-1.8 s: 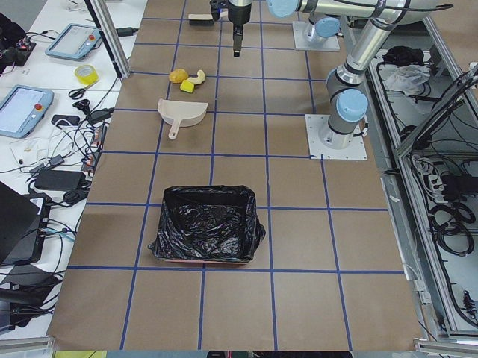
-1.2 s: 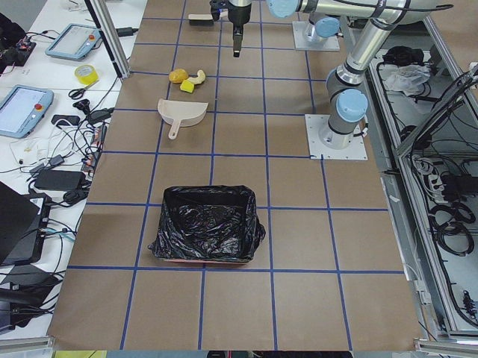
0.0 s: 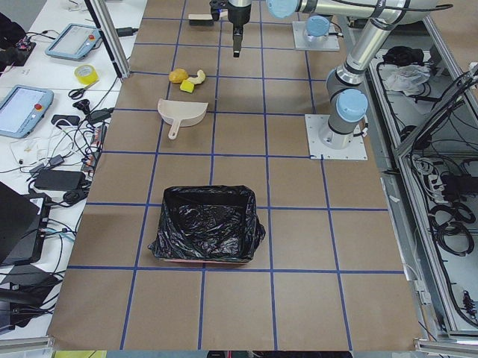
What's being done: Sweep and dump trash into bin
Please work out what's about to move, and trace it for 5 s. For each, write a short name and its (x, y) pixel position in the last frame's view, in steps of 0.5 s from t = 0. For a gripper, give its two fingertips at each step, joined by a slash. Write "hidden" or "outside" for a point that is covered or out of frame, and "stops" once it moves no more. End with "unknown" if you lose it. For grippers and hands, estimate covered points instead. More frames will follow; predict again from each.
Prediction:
robot's right gripper: outside outside outside (225, 9)/outside (226, 16)/(225, 8) (227, 20)/(227, 12) (228, 22)/(228, 14) stops

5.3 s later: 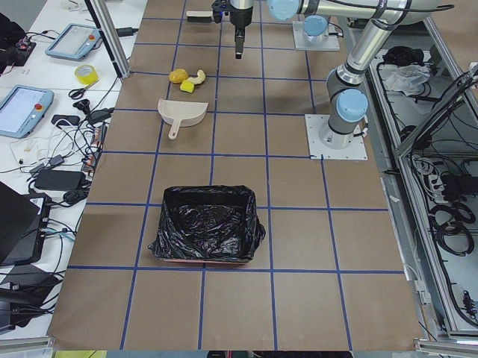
white hand brush with black bristles: (204, 15) (200, 20) (196, 24) (192, 29) (190, 34) (189, 40) (190, 42) (190, 44) (191, 46) (191, 50) (191, 51)
robot's right gripper: (227, 19)/(227, 16) (224, 16)/(224, 14) (219, 25)/(219, 22) (216, 34)/(217, 32) (214, 40)/(215, 37) (213, 47)/(214, 44) (214, 50)/(215, 46) (214, 51)/(215, 48) (215, 54)/(216, 51) stops

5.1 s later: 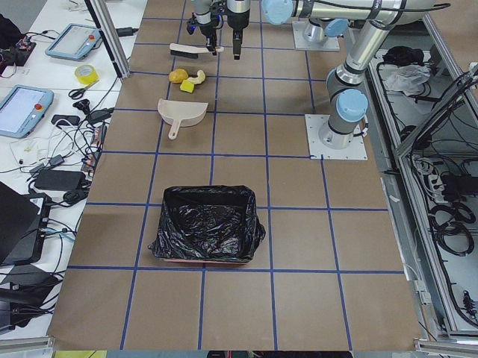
white hand brush with black bristles: (191, 51) (191, 51) (192, 52) (192, 53) (193, 54) (194, 55) (194, 55) (195, 56) (195, 57) stops
robot's left gripper: (237, 59)/(238, 44) (227, 60)/(229, 45) (202, 76)/(208, 61) (178, 97)/(192, 86) (155, 109)/(176, 103) (144, 124)/(165, 123) (152, 131)/(172, 131) (158, 132)/(176, 132) (161, 133)/(179, 132) (162, 134)/(179, 133) (165, 134)/(180, 133)
robot's right gripper: (215, 58)/(216, 54) (216, 58)/(217, 55) (216, 59)/(217, 56) (216, 59)/(217, 56) (216, 60)/(217, 56) (216, 60)/(217, 57) (217, 62)/(218, 59) (218, 63)/(219, 60) (218, 63)/(220, 60) (219, 63)/(220, 60) (222, 67)/(223, 64)

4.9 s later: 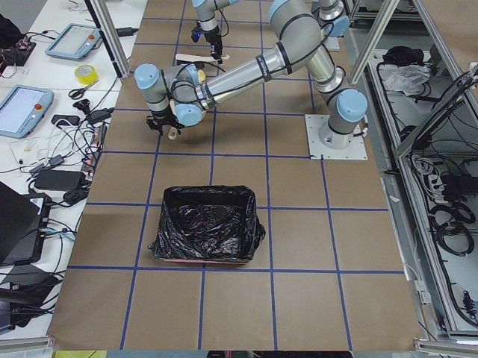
white hand brush with black bristles: (197, 60) (198, 60) (198, 60) (199, 61) (201, 62) (200, 66) (197, 72) (194, 78) (192, 83) stops
orange-brown potato-like lump: (178, 76) (178, 76) (178, 76) (178, 76) (178, 76) (178, 78) (176, 80) (174, 86) (172, 93) (169, 99) (168, 101)
yellow sponge piece: (187, 87) (187, 87) (187, 87) (187, 87) (187, 87) (187, 88) (185, 89) (183, 95) (180, 101) (177, 107) (176, 108)
pale curved bread piece: (197, 78) (197, 78) (197, 78) (197, 78) (197, 78) (196, 79) (195, 82) (192, 88) (189, 94) (186, 100) (185, 101)
robot's right gripper: (221, 66)/(222, 63) (223, 68)/(224, 65) (224, 68)/(225, 65) (223, 66)/(224, 63) (225, 68)/(226, 65) (227, 72)/(228, 69) (222, 78)/(223, 75) (217, 88)/(218, 85) (215, 99)/(216, 95) (215, 104)/(217, 101) (217, 105)/(218, 103)

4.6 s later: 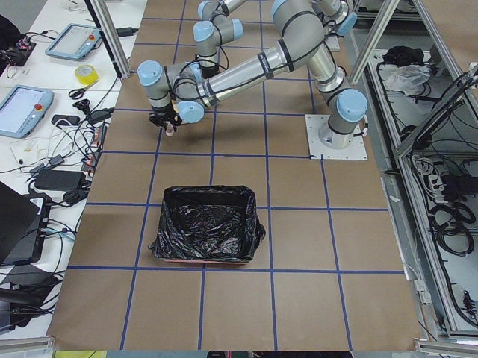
white hand brush with black bristles: (189, 89) (191, 84) (194, 80) (195, 70) (194, 42) (193, 14) (195, 10) (199, 14) (204, 13) stops
beige dustpan: (176, 110) (177, 110) (177, 110) (177, 110) (177, 114) (179, 121) (187, 138) (198, 159) (219, 198) (230, 228) (234, 236)
orange-brown potato-like lump: (169, 100) (168, 101) (168, 102) (167, 103) (167, 106) (167, 113) (172, 131) (178, 153) (199, 189) (209, 215) (216, 216)
yellow sponge piece: (176, 108) (176, 108) (176, 109) (176, 110) (176, 114) (178, 121) (184, 139) (192, 162) (211, 200) (223, 227) (228, 230)
pale curved bread piece: (185, 101) (185, 101) (184, 102) (184, 104) (183, 108) (185, 117) (193, 134) (203, 155) (224, 192) (235, 218) (237, 222)
robot's left gripper: (168, 130)/(175, 130) (168, 130)/(175, 130) (168, 130)/(175, 129) (168, 130)/(176, 129) (168, 136)/(175, 135) (172, 143)/(180, 142) (181, 154)/(190, 152) (199, 187)/(210, 185) (221, 226)/(233, 224) (228, 252)/(241, 251) (231, 257)/(244, 256)
robot's right gripper: (216, 104)/(217, 101) (217, 105)/(218, 102) (220, 95)/(221, 92) (220, 78)/(222, 75) (220, 49)/(221, 46) (217, 19)/(218, 17) (221, 12)/(222, 10) (220, 19)/(221, 17) (225, 17)/(226, 14) stops

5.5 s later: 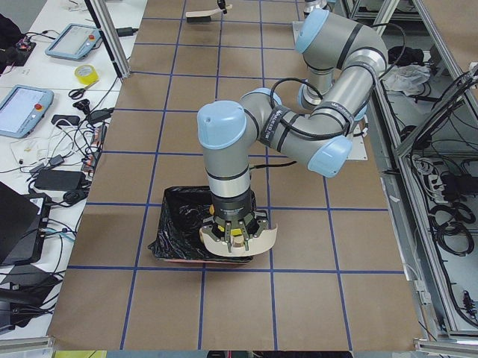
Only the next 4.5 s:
beige dustpan: (238, 239) (231, 234) (224, 226) (220, 216) (215, 202) (206, 167) (198, 135) (194, 114) (191, 100) (190, 95)
yellow sponge piece: (232, 230) (222, 225) (215, 226) (215, 238) (215, 248) stops
pale curved bread piece: (238, 222) (222, 232) (212, 239) stops
robot's left gripper: (232, 250)/(246, 249) (221, 234)/(235, 233) (205, 223)/(219, 223) (208, 218)/(221, 218) (202, 199)/(215, 200) (198, 165)/(210, 166) (189, 137)/(200, 137) (185, 115)/(194, 114) (184, 103)/(193, 101) (182, 101)/(190, 99)
robot's right gripper: (225, 17)/(225, 15) (225, 18)/(225, 15) (225, 18)/(225, 16) (222, 19)/(223, 10) (221, 1)/outside outside outside outside outside outside

